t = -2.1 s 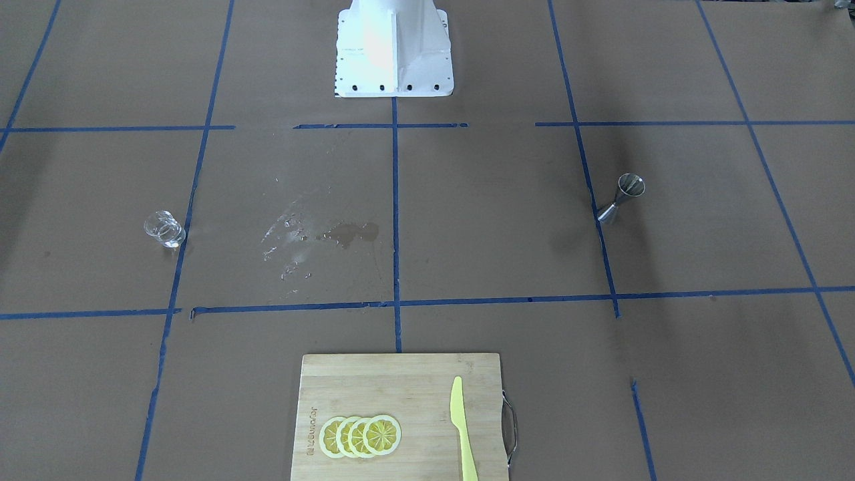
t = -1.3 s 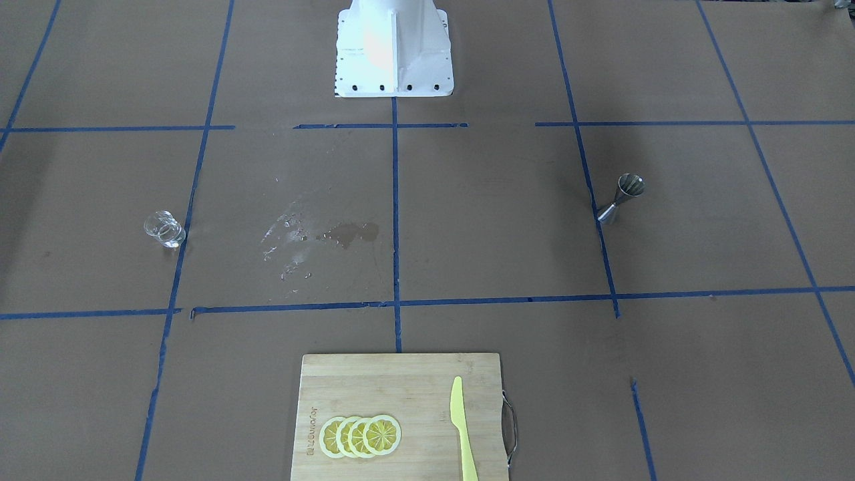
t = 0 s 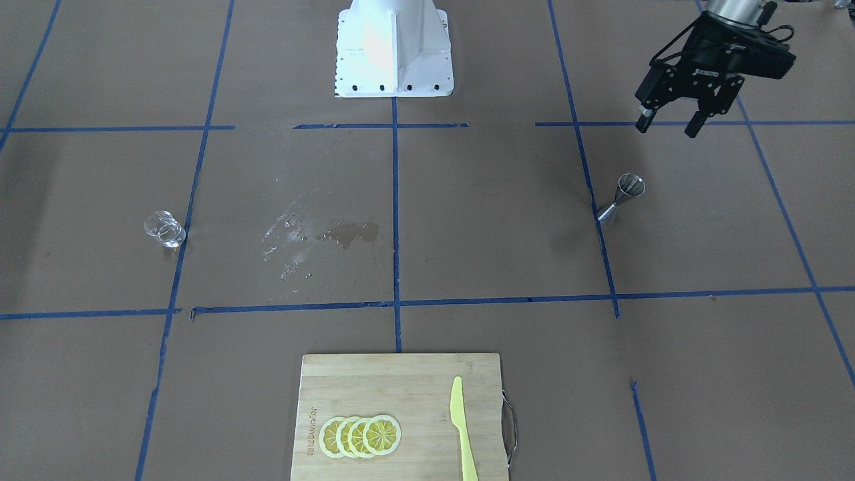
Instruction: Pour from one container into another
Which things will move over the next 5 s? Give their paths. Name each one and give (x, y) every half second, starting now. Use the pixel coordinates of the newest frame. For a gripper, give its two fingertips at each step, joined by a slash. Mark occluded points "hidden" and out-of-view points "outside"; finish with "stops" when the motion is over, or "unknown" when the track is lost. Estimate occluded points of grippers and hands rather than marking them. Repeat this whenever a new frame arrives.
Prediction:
robot's left gripper: (687, 136)/(642, 131) (647, 135)/(603, 137) (630, 133)/(589, 143) (635, 156)/(595, 168) (635, 176)/(597, 189) (638, 186)/(602, 198) (630, 194)/(598, 205) (641, 200)/(610, 212) (637, 208)/(608, 219) (633, 213)/(609, 222) (632, 216)/(619, 221)

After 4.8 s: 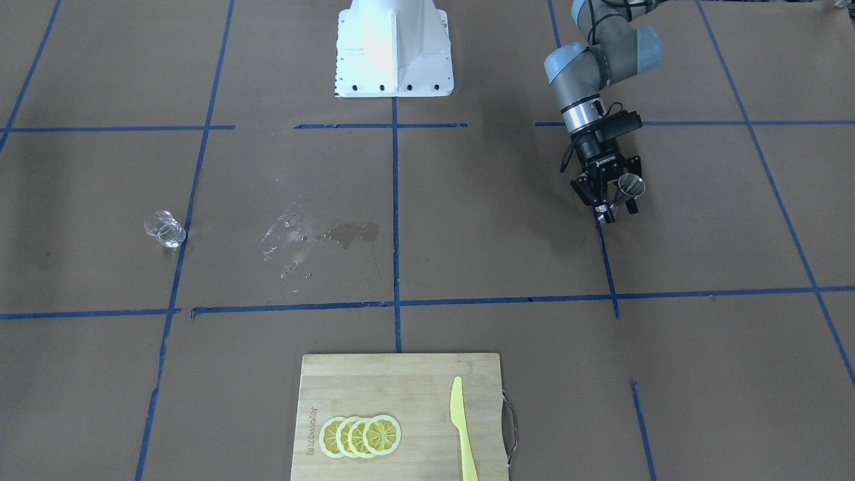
steel jigger: (621, 198) (622, 194) (605, 181) (593, 173) (585, 170) (578, 167) (572, 167) (572, 172) stops
robot's left gripper: (634, 214)/(615, 222) (629, 211)/(620, 214) (615, 200)/(606, 203) (590, 201)/(580, 202) (574, 200)/(564, 200) (570, 195)/(559, 194) (569, 196)/(558, 195) (567, 202)/(556, 200) stops
robot's right gripper: outside outside outside outside (33, 151)/outside (78, 155)/(23, 168) (136, 169)/(84, 177) (165, 185)/(114, 190) (185, 201)/(136, 205) (193, 211)/(145, 216) (193, 215)/(145, 219)

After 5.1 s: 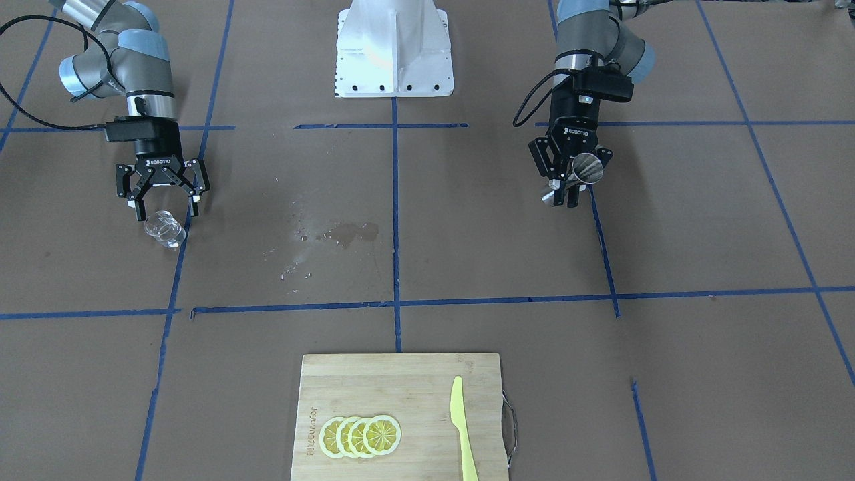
steel jigger: (574, 178) (574, 179) (573, 181) (570, 181) (566, 182) (566, 182) (565, 182) (552, 183) (506, 188) (465, 186) (429, 176)
clear glass cup: (164, 230) (164, 230) (164, 230) (164, 230) (164, 230) (165, 229) (162, 230) (153, 232) (164, 232) (186, 228) (222, 219)
robot's left gripper: (571, 207)/(560, 206) (571, 208)/(560, 207) (570, 209)/(559, 208) (566, 209)/(555, 208) (563, 209)/(552, 207) (563, 209)/(552, 208) (562, 210)/(551, 208) (554, 210)/(543, 208) (509, 220)/(497, 218) (459, 220)/(448, 216) (412, 201)/(402, 196)
robot's right gripper: (193, 216)/(144, 220) (192, 229)/(143, 233) (194, 234)/(145, 238) (193, 236)/(146, 239) (191, 237)/(147, 240) (188, 240)/(152, 242) (182, 243)/(156, 245) (169, 247)/(141, 251) (176, 241)/(146, 247) (209, 244)/(178, 253) (254, 230)/(223, 240)

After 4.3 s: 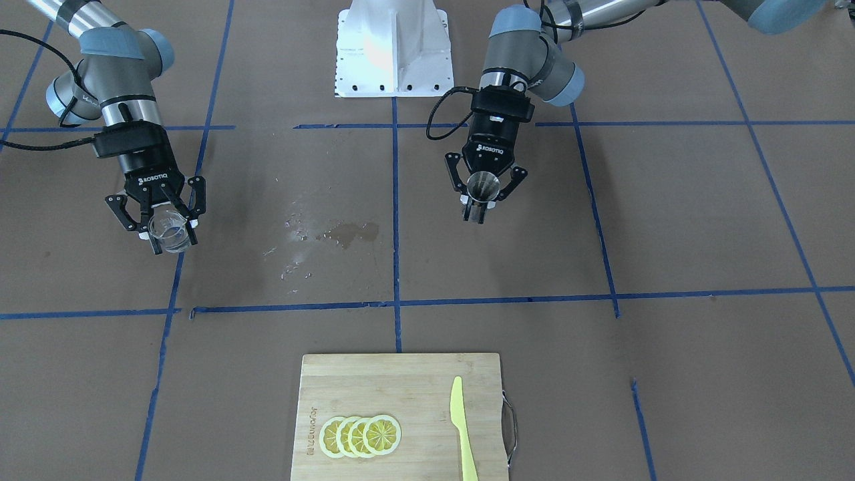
steel jigger: (481, 191) (445, 181) (409, 170) (384, 166) (373, 171) (362, 176) (354, 179) stops
clear glass cup: (170, 232) (206, 223) (242, 214) (268, 203) (282, 189) (296, 176) (307, 166) (310, 164) (313, 161) stops
robot's left gripper: (480, 223)/(468, 220) (436, 211)/(425, 206) (388, 193)/(378, 186) (373, 196)/(364, 190) (366, 206)/(358, 199) (358, 205)/(349, 199) stops
robot's right gripper: (192, 243)/(162, 251) (234, 239)/(203, 249) (279, 222)/(249, 233) (298, 205)/(268, 216) (297, 194)/(268, 204) (312, 191)/(285, 199) (325, 185)/(300, 192) (328, 182)/(305, 188) (329, 180)/(308, 184) (334, 177)/(316, 178) (330, 178)/(315, 178)

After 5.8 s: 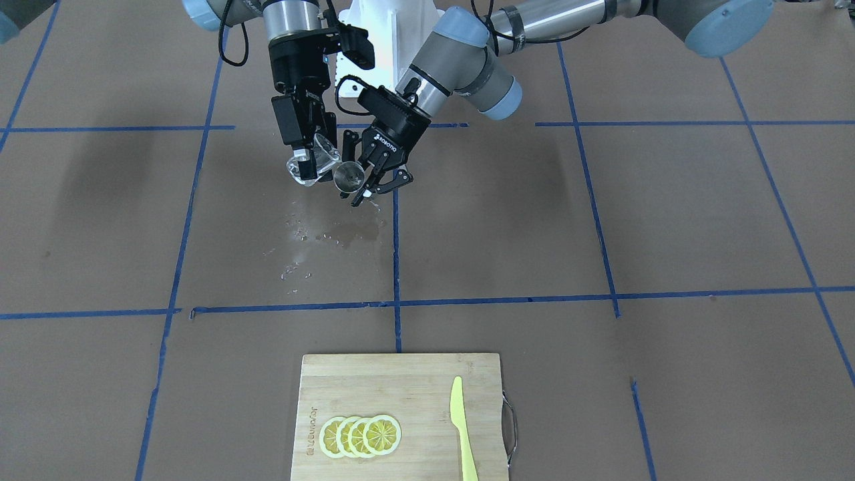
clear glass cup: (314, 162) (317, 163) (320, 164) (320, 165) (319, 166) (318, 167) (320, 165) (321, 163) (317, 159) (309, 154) (301, 148)
robot's right gripper: (325, 180)/(311, 178) (326, 179)/(313, 177) (328, 181)/(315, 178) (330, 185)/(317, 182) (327, 187)/(315, 183) (327, 187)/(314, 183) (329, 186)/(316, 181) (332, 183)/(316, 179) (333, 179)/(314, 175) (330, 174)/(307, 170) (314, 172)/(285, 168)

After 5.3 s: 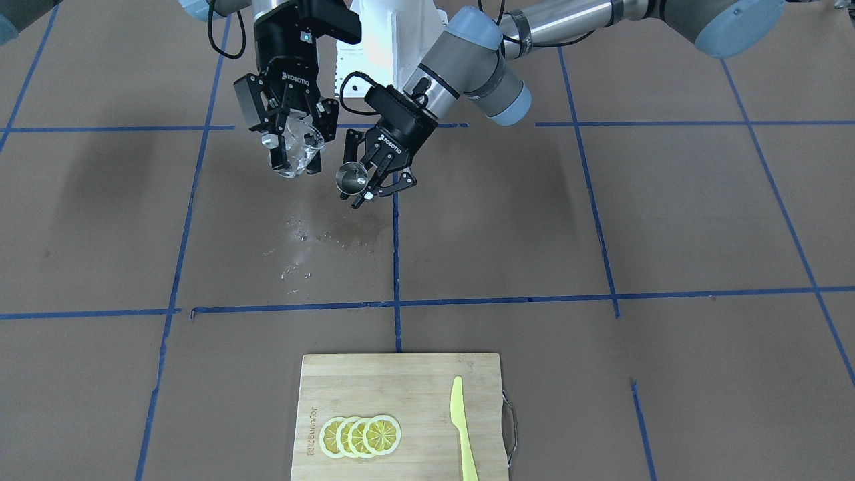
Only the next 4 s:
steel jigger: (355, 180) (395, 189) (450, 198) (540, 206) (606, 205) (668, 202) (675, 200) stops
clear glass cup: (297, 146) (256, 152) (220, 159) (194, 168) (167, 181) (139, 195) (127, 197) (117, 197) (108, 198)
robot's left gripper: (356, 210)/(347, 203) (378, 217)/(368, 210) (441, 227)/(430, 220) (528, 235)/(517, 232) (627, 227)/(615, 226) (672, 226)/(662, 226) (685, 224)/(676, 225) (679, 219)/(670, 220) (677, 218)/(667, 219)
robot's right gripper: (301, 169)/(266, 166) (268, 174)/(228, 173) (238, 183)/(200, 184) (210, 192)/(175, 193) (190, 204)/(158, 204) (158, 218)/(134, 214) (124, 227)/(102, 220) (123, 224)/(103, 217) (117, 219)/(97, 215)

